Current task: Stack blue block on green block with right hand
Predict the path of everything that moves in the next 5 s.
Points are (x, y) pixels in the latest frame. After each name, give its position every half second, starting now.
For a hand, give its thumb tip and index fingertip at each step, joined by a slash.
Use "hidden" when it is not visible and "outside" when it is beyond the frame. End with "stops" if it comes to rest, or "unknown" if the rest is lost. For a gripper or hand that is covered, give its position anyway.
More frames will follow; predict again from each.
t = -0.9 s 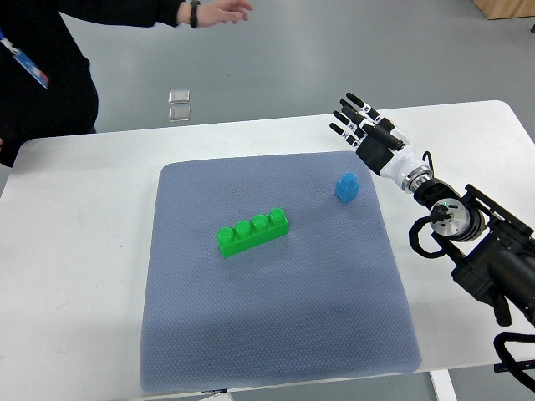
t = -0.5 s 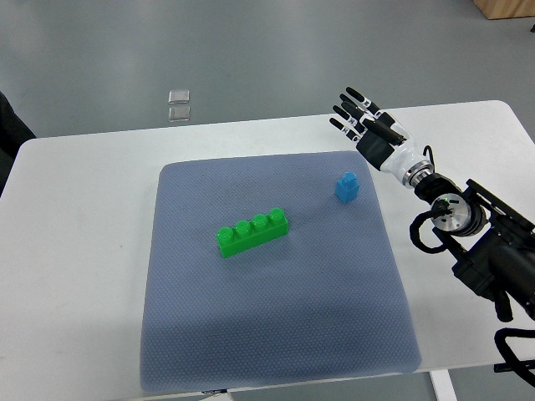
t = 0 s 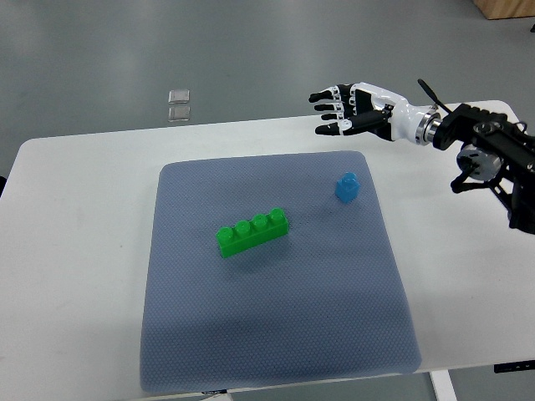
small blue block: (347, 187) (347, 187) (347, 187) (347, 187) (347, 187) (347, 187) (346, 188) (346, 189) (342, 186) (327, 163) (254, 156)
white and black robot hand: (316, 130)/(309, 99) (371, 126)/(338, 103) (364, 146)/(335, 122) (357, 165)/(332, 142) (353, 182)/(330, 160) (350, 192)/(329, 172) (347, 194)/(330, 180) (345, 194)/(331, 184) (340, 191)/(326, 181) (324, 166)/(310, 157) (252, 159)/(233, 150)

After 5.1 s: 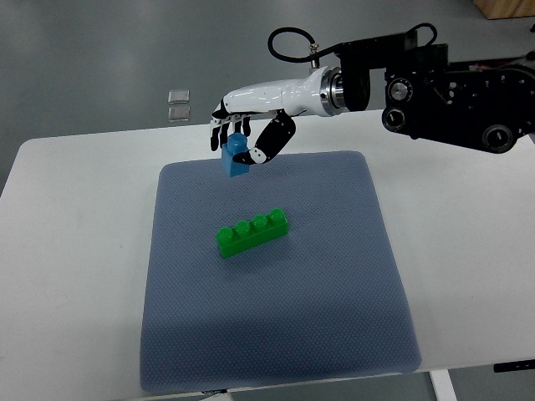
small blue block: (236, 155) (236, 185) (251, 194) (256, 204) (260, 212) (262, 216) stops
white and black robot hand: (234, 159)/(214, 150) (232, 189)/(215, 179) (247, 196)/(232, 187) (251, 206)/(237, 197) (254, 213)/(241, 205) (257, 216)/(243, 208) (257, 216)/(244, 206) (258, 216)/(246, 206) (260, 219)/(247, 209) (259, 222)/(246, 211) (276, 161)/(271, 144)

